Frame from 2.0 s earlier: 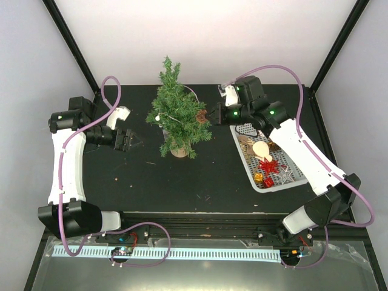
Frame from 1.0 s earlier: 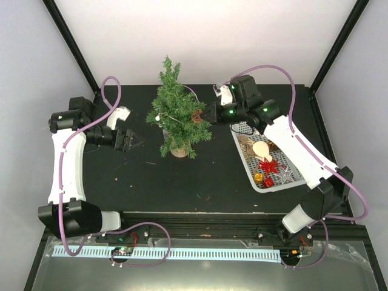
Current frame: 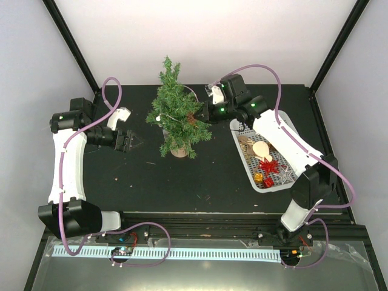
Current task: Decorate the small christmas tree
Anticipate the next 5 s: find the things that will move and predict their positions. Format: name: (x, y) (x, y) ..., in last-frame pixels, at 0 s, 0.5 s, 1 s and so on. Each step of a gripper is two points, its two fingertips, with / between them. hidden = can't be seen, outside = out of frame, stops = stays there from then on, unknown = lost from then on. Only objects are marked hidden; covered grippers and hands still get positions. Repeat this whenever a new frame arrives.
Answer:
brown pine cone ornament: (191, 119) (190, 123) (189, 127) stops
red star topper: (268, 166) (268, 166) (268, 166) (268, 166) (268, 166) (269, 166) (270, 166) (268, 164) (272, 161) (257, 147) (242, 131)
robot's left gripper: (133, 139)/(145, 143) (133, 140)/(145, 143) (132, 139)/(145, 143) (131, 130)/(144, 133) (132, 130)/(144, 133) (133, 130)/(146, 134) (134, 131)/(146, 135) (134, 132)/(147, 135) (134, 130)/(147, 135) (133, 120)/(148, 135) (151, 118)/(160, 142)
robot's right gripper: (194, 117)/(196, 117) (193, 115)/(200, 116) (224, 100)/(235, 103) (261, 141)/(271, 148) (268, 153)/(276, 160) (273, 159)/(284, 169) (271, 159)/(278, 167) (273, 160)/(273, 160) (277, 155)/(277, 155) (284, 144)/(284, 144) (251, 120)/(251, 120)

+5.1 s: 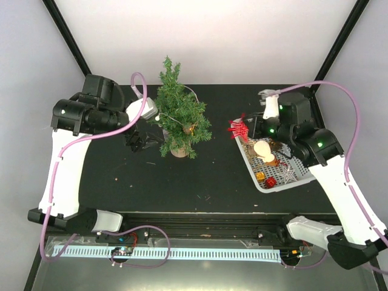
red star topper: (239, 129) (189, 157) (182, 163) (184, 166) (185, 168) (184, 167) (183, 166) (176, 147) (170, 135) (168, 124) (169, 82)
robot's left gripper: (153, 119)/(161, 142) (173, 133)/(174, 146) (179, 152)/(178, 160) (178, 153)/(177, 162) (178, 152)/(177, 164) (179, 159)/(178, 166) (179, 163)/(179, 163) (172, 149)/(172, 149) (164, 133)/(164, 133) (164, 130)/(163, 135) (145, 120)/(147, 125)
robot's right gripper: (243, 119)/(243, 119) (183, 146)/(183, 146) (181, 152)/(181, 152) (181, 155)/(181, 155) (183, 158)/(183, 158) (179, 156)/(179, 156) (178, 155)/(181, 152) (194, 129)/(203, 123) (173, 138)/(180, 133) (173, 133)/(173, 133) (174, 78)/(174, 78)

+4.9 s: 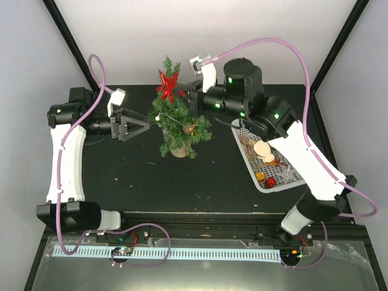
brown pine cone ornament: (189, 129) (189, 129) (189, 129) (189, 129) (189, 129) (189, 129) (189, 129) (197, 133) (204, 144) (205, 162) (202, 168)
red star topper: (169, 84) (172, 72) (176, 60) (192, 61) (219, 69) (227, 72) (230, 80) (234, 83) (239, 86) stops
small green christmas tree: (178, 115) (178, 115) (178, 115) (178, 115) (178, 115) (178, 115) (178, 115) (186, 117) (195, 126) (198, 142) (197, 146)
robot's left gripper: (148, 119)/(149, 126) (139, 122)/(144, 128) (128, 107)/(140, 116) (135, 81)/(150, 94) (147, 57)/(157, 70) (161, 58)/(166, 72) (172, 66)/(173, 71) (180, 70)/(180, 70) (192, 77)/(192, 77) (197, 94)/(197, 94) (196, 106)/(196, 106)
robot's right gripper: (174, 90)/(174, 90) (185, 61)/(185, 61) (182, 48)/(182, 48) (197, 67)/(197, 67) (222, 75)/(222, 75) (228, 78)/(228, 78) (232, 85)/(232, 85) (235, 88)/(235, 88) (240, 92)/(240, 92) (245, 96)/(245, 96) (243, 97)/(243, 97)

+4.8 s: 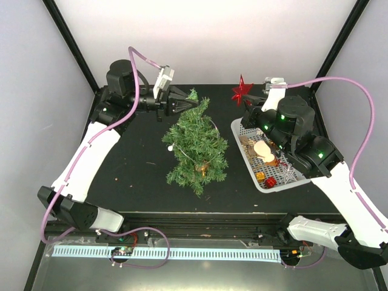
red star topper: (241, 91) (235, 84) (228, 77) (222, 70) (217, 76) (211, 82) (209, 83) (207, 85) (206, 87) (204, 89) (203, 91)
small green christmas tree: (196, 145) (199, 148) (201, 150) (204, 152) stops
robot's left gripper: (197, 103)/(197, 103) (196, 110)/(196, 110) (196, 104)/(193, 121) (179, 102)/(182, 122) (164, 113)/(172, 131) (163, 117)/(171, 135) (162, 118)/(171, 136) (162, 118)/(171, 136) (163, 121)/(171, 138) stops
robot's right gripper: (243, 97)/(243, 97) (240, 95)/(240, 95) (231, 71)/(231, 71) (227, 76)/(227, 76) (218, 89)/(218, 89) (216, 89)/(216, 89) (211, 87)/(211, 87) (210, 90)/(210, 90) (213, 92)/(213, 92) (210, 95)/(210, 95) (209, 97)/(209, 97)

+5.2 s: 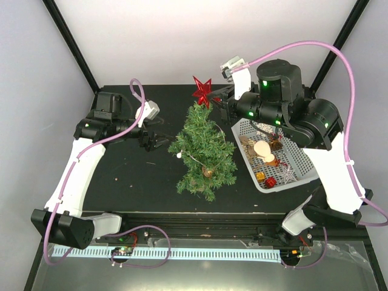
robot's left gripper: (163, 122)/(171, 139) (163, 123)/(172, 140) (163, 123)/(172, 140) (160, 124)/(170, 140) (157, 124)/(168, 139) (155, 126)/(166, 140) (154, 126)/(166, 140) (154, 127)/(166, 140) (155, 128)/(166, 141) stops
robot's right gripper: (209, 96)/(209, 96) (207, 100)/(213, 97) (206, 104)/(223, 92) (241, 138)/(261, 130) (263, 139)/(278, 144) (282, 159)/(286, 165) (286, 157)/(289, 163) (288, 159)/(288, 159) (289, 160)/(289, 160) (278, 158)/(282, 163) (277, 163)/(278, 164)

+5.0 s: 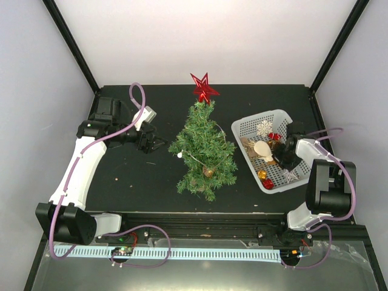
red berry sprig: (278, 160) (278, 153) (265, 135) (250, 120) (229, 124) (215, 130) (215, 134) stops
robot's right gripper: (277, 163)/(278, 164) (284, 157)/(284, 157) (282, 137)/(282, 137) (251, 129)/(251, 129) (219, 134)/(219, 134) (216, 138)/(216, 138) (216, 143)/(216, 143) (217, 142)/(220, 140) (221, 143)/(224, 142) (222, 132)/(222, 132) (213, 129)/(213, 129)

